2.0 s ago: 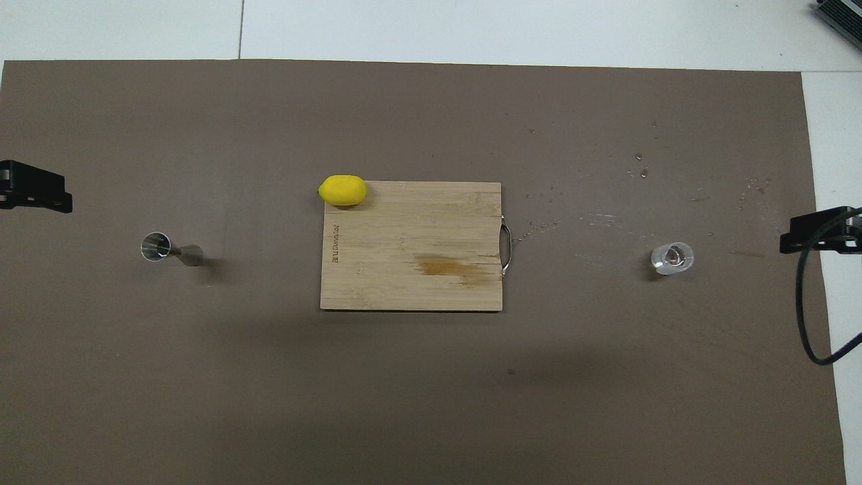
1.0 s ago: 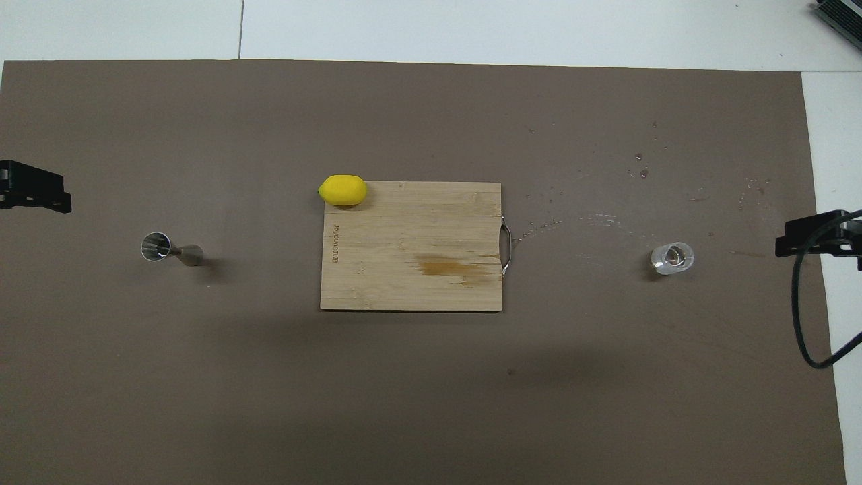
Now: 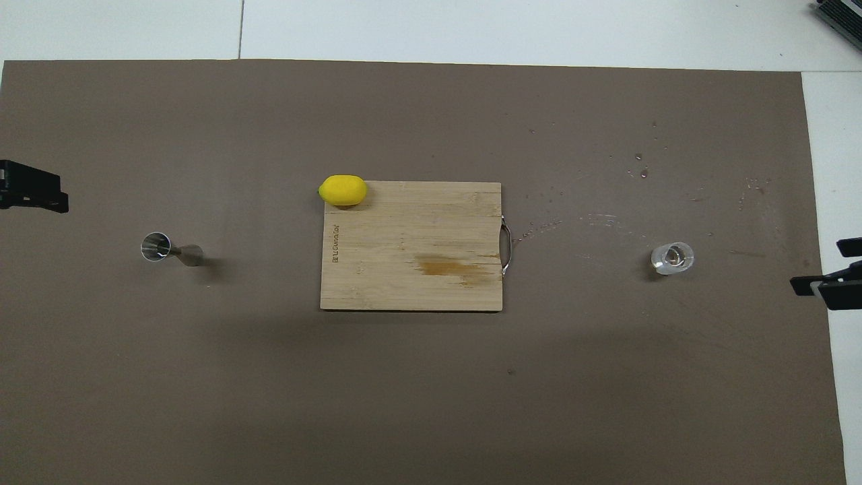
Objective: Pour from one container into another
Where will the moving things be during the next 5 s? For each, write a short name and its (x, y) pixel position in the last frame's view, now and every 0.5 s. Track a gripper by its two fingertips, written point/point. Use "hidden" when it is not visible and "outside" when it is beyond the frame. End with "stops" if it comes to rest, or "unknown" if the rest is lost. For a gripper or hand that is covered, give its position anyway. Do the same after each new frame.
robot's left gripper: (56, 202)/outside (33, 204)/outside (55, 209)/outside (64, 205)/(0, 232) (60, 200)/(21, 250) (53, 197)/(28, 257) (52, 189)/(27, 248) (48, 187)/(8, 219) (64, 197)/(26, 195) (85, 219)/(64, 220) (86, 231)/(78, 228)
robot's right gripper: (842, 249)/(798, 284) (832, 252)/(805, 296) (790, 255)/(777, 304) (745, 247)/(741, 297) (714, 237)/(715, 285) (700, 231)/(701, 279) (693, 231)/(694, 278) (689, 229)/(690, 275) (683, 228)/(684, 275) (676, 228)/(678, 275) (674, 229)/(676, 274)

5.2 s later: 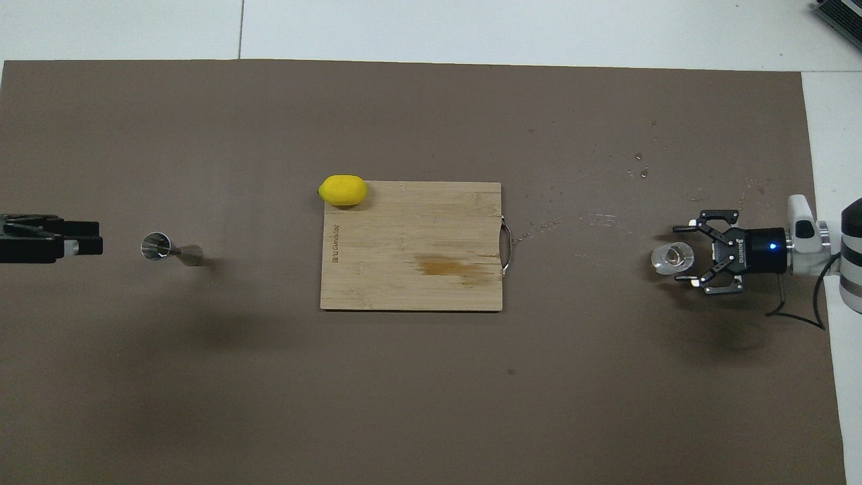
small clear glass: (672, 259) (672, 258) (672, 257) (672, 254) (673, 245) (669, 239) (664, 234) (660, 232) (651, 228) (645, 225) (644, 225)
robot's left gripper: (99, 244)/(96, 228) (118, 261)/(129, 226) (118, 265)/(126, 220) (138, 265)/(142, 216) (152, 271)/(154, 222) (162, 281)/(165, 231) (162, 283)/(166, 233) (166, 275)/(166, 224) stops
robot's right gripper: (673, 230)/(674, 275) (667, 238)/(669, 275) (665, 244)/(666, 268) (663, 241)/(664, 266) (666, 231)/(667, 257) (662, 225)/(663, 251) (654, 218)/(655, 246) (654, 217)/(654, 245) (643, 214)/(644, 242) (635, 211)/(635, 239) (636, 210)/(636, 238)

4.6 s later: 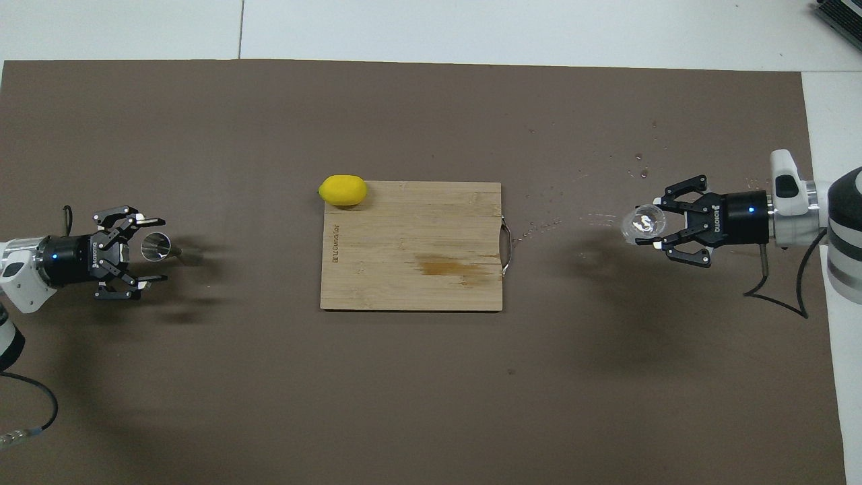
steel jigger: (170, 251) (170, 251) (170, 251) (170, 251) (171, 252) (174, 252) (183, 247) (211, 238) (262, 228) (317, 228) (366, 233)
robot's left gripper: (163, 274)/(161, 223) (165, 271)/(163, 225) (168, 268)/(165, 228) (169, 265)/(167, 229) (171, 261)/(168, 232) (176, 260)/(174, 231) (182, 257)/(180, 229) (213, 246)/(212, 217) (267, 238)/(269, 207) (332, 236)/(333, 205) (381, 245)/(381, 213)

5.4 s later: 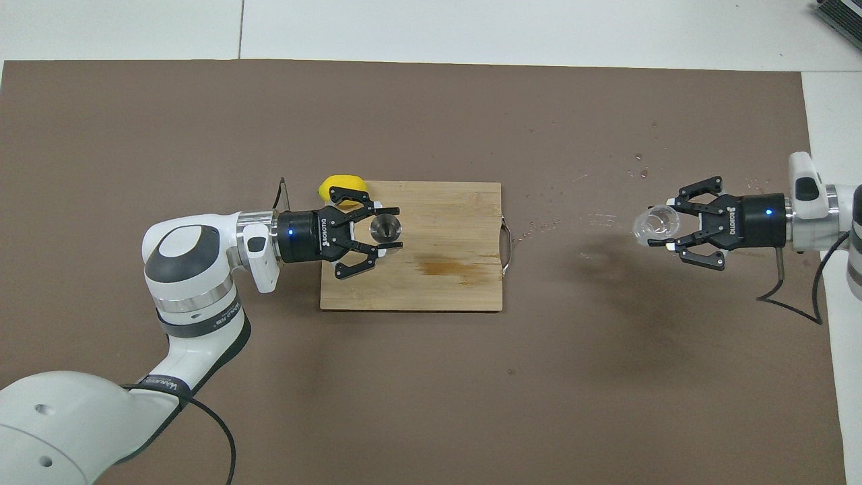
steel jigger: (387, 230) (406, 242) (413, 248) (409, 249) (407, 250) (403, 247) stops
small clear glass: (657, 226) (654, 227) (646, 228) (640, 229) (640, 229) (639, 229) (638, 229) (638, 229) (633, 232) (583, 244) (539, 240)
robot's left gripper: (401, 240)/(398, 210) (427, 256)/(422, 226) (427, 256)/(422, 226) (424, 260)/(419, 231) (423, 259)/(418, 230) (420, 257)/(415, 228) (417, 264)/(410, 221) (410, 265)/(400, 213) (379, 247)/(365, 196) (326, 249)/(315, 196) (255, 266)/(249, 212)
robot's right gripper: (648, 211)/(647, 240) (648, 211)/(648, 240) (634, 213)/(635, 242) (630, 214)/(631, 242) (631, 214)/(632, 243) (630, 214)/(631, 243) (630, 215)/(631, 243) (630, 215)/(631, 243) (625, 216)/(627, 246) (573, 229)/(578, 260) (535, 226)/(539, 256)

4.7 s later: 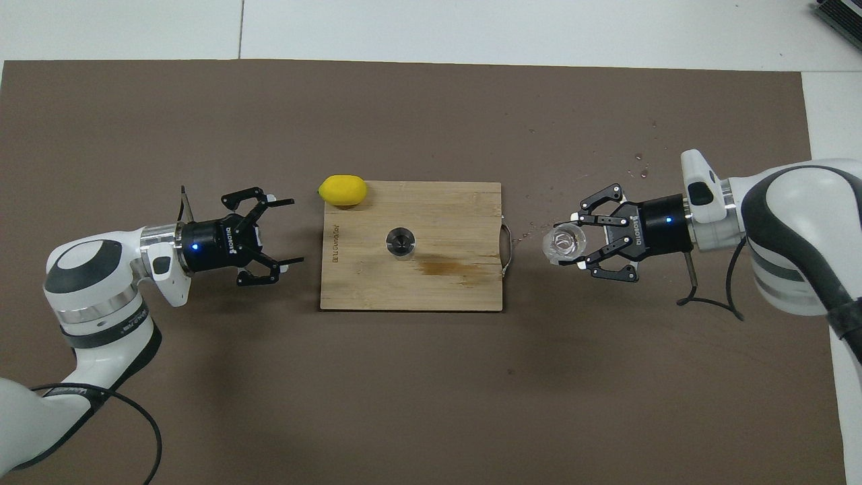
small clear glass: (564, 244) (522, 237) (483, 234) (458, 234) (446, 235) (433, 236) (428, 234) (426, 234) (423, 236) stops
robot's left gripper: (299, 255)/(289, 202) (227, 274)/(224, 220) (133, 308)/(142, 251) (74, 313)/(87, 254) (63, 285)/(70, 227) (73, 258)/(64, 201) (56, 265)/(27, 213) (60, 263)/(5, 239) (53, 255)/outside (46, 244)/outside (61, 232)/outside
robot's right gripper: (554, 229)/(559, 260) (520, 223)/(522, 254) (475, 219)/(474, 250) (459, 221)/(457, 252) (448, 222)/(444, 252) (440, 223)/(435, 253) (435, 221)/(430, 251) (432, 217)/(426, 247) (433, 223)/(427, 252) (433, 225)/(425, 255) (430, 227)/(421, 257)

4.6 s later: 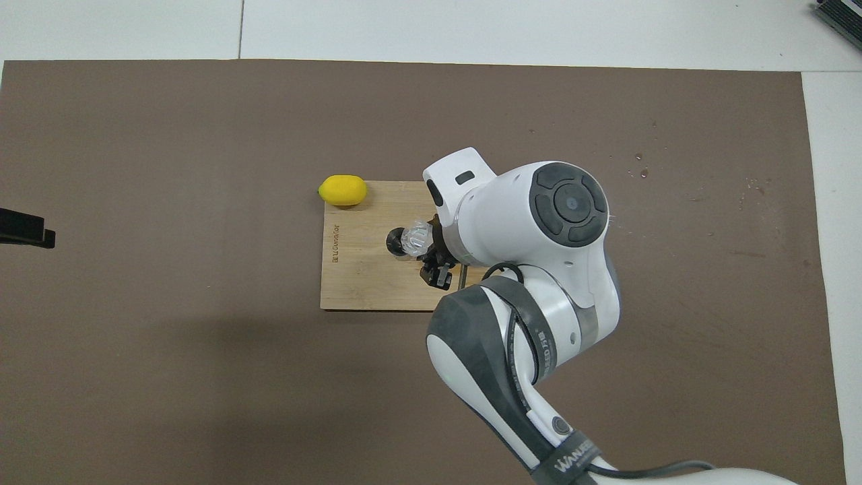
robot's left gripper: (45, 238)/outside (63, 230)/outside (59, 228)/outside (58, 222)/outside (62, 219)/outside (59, 219)/outside (54, 218)/outside (41, 221)/outside (46, 222)/outside stops

